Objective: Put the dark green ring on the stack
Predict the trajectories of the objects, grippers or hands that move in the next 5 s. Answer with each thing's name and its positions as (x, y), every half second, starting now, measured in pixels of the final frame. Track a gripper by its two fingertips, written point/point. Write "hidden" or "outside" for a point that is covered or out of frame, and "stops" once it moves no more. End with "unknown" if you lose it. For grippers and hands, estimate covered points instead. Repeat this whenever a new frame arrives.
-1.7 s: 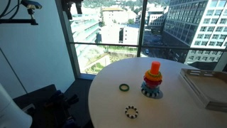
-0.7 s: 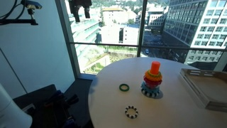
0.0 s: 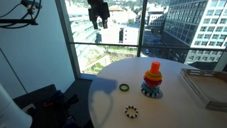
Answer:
gripper: (105, 29)/(97, 30) (113, 43)/(105, 41) (117, 58)/(111, 53) (123, 74)/(117, 66) (127, 83)/(122, 75) (128, 87)/(124, 79) (128, 87)/(124, 79) (126, 86)/(121, 78) (125, 88)/(121, 80) (126, 90)/(123, 82) (126, 92)/(123, 84)

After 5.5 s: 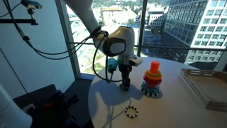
dark green ring: (124, 87) (131, 79) (138, 70) (146, 63) (152, 60) (155, 62) (155, 65) (155, 70) (154, 72) stops
gripper: (126, 90)/(124, 84) (133, 84)/(130, 77) (141, 73)/(137, 68) (149, 66)/(145, 60) (156, 63)/(152, 58) (158, 66)/(154, 60) (158, 68)/(154, 63) (154, 70)/(149, 63) (144, 68)/(137, 61) (132, 61)/(124, 56) (122, 50)/(114, 47)

